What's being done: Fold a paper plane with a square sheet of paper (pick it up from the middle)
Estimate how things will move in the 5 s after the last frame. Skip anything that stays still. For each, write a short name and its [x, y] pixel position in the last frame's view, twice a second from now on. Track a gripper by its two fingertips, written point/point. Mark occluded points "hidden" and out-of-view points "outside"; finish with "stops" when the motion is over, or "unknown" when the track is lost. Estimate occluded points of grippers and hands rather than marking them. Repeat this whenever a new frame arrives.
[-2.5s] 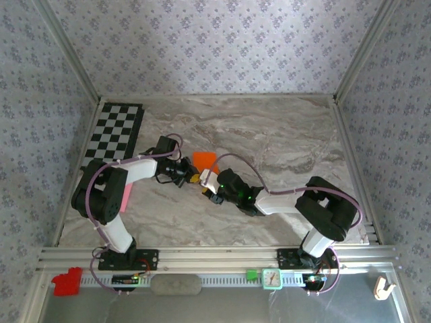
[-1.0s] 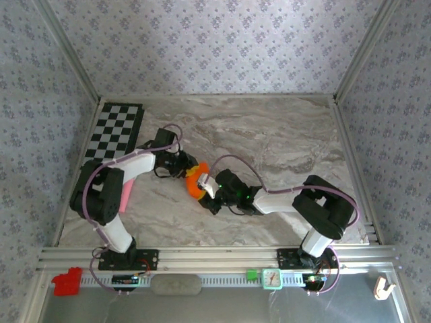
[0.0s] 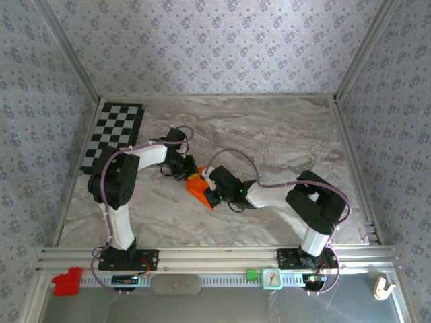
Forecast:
robot's left gripper: [196, 177]/[198, 176] [196, 177]/[198, 176] [196, 177]/[198, 176] [197, 177]/[198, 176] [197, 177]/[198, 176] [193, 172]/[196, 170] [189, 183]/[190, 181] [197, 187]/[198, 186] [197, 191]/[197, 191] stops

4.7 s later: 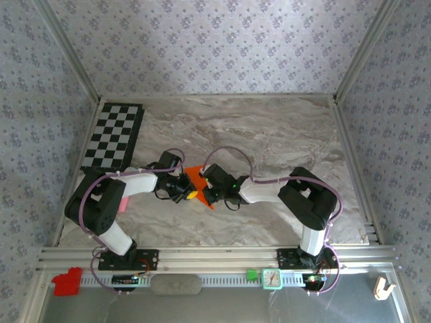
robot's right gripper: [207, 191]/[208, 191] [205, 187]/[212, 184] [204, 193]/[207, 192] [201, 200]/[201, 200] [202, 202]/[202, 202] [203, 203]/[203, 203] [204, 203]/[204, 203] [213, 210]/[214, 210] [207, 199]/[207, 199] stops

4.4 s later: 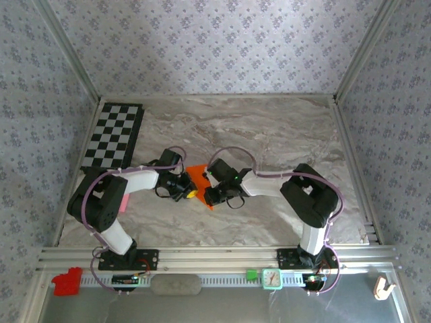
robot's left gripper: [196, 193]/[197, 192] [198, 192]/[199, 191] [200, 196]/[202, 196] [191, 190]/[192, 189] [180, 183]/[181, 182] [177, 179]/[183, 173] [186, 186]/[193, 178] [191, 188]/[198, 182] [196, 185]/[199, 182] [197, 184]/[199, 182] [198, 181]/[199, 180]
robot's right gripper: [207, 201]/[208, 200] [208, 200]/[208, 200] [208, 200]/[208, 200] [209, 201]/[209, 201] [209, 200]/[209, 200] [203, 188]/[207, 187] [206, 187]/[211, 186] [209, 187]/[213, 186] [209, 186]/[213, 186] [210, 186]/[213, 186] [216, 177]/[224, 175]

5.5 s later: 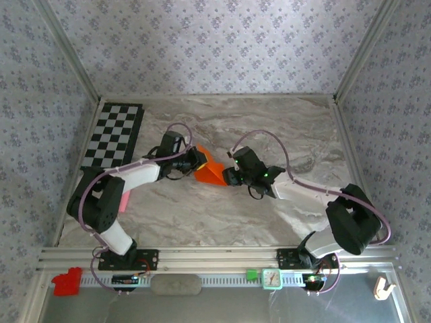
robot's left gripper: [207, 162]/[208, 161] [203, 175]/[204, 175] [203, 175]/[204, 174] [202, 176]/[204, 175] [202, 176]/[204, 175] [195, 174]/[199, 168] [190, 178]/[194, 174] [196, 181]/[198, 179] [195, 182]/[196, 180] [199, 178]/[201, 176] [198, 181]/[200, 180]
robot's right gripper: [226, 173]/[236, 170] [223, 181]/[233, 176] [212, 186]/[219, 181] [212, 186]/[218, 181] [215, 187]/[219, 183] stops

